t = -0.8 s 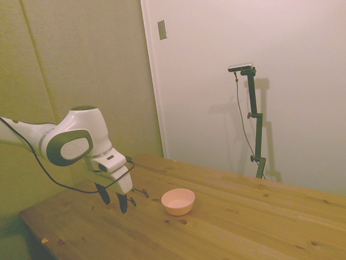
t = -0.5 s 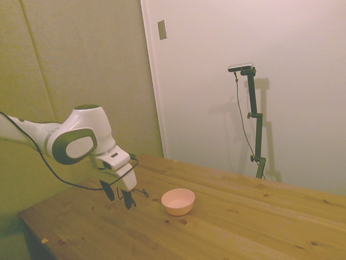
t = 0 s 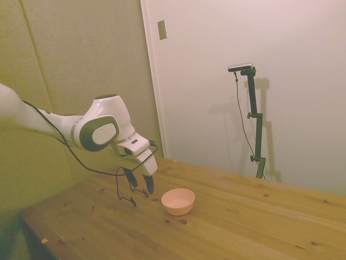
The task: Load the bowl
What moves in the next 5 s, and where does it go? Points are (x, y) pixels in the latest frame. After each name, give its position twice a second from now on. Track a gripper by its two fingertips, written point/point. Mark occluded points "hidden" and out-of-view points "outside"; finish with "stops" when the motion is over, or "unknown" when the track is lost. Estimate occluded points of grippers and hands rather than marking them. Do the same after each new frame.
pink bowl: (178, 202) (178, 202) (178, 202) (178, 202) (178, 200) (178, 198) (146, 176) (132, 168) (128, 172) (129, 176) (129, 181)
gripper: (153, 190)/(139, 183) (170, 191)/(157, 185) (175, 199)/(163, 192) (174, 199)/(165, 194) (172, 198)/(168, 195) (168, 191)/(168, 191) (129, 163)/(129, 163) (123, 157)/(123, 157) (122, 161)/(122, 161) (121, 165)/(121, 165) (122, 168)/(122, 168)

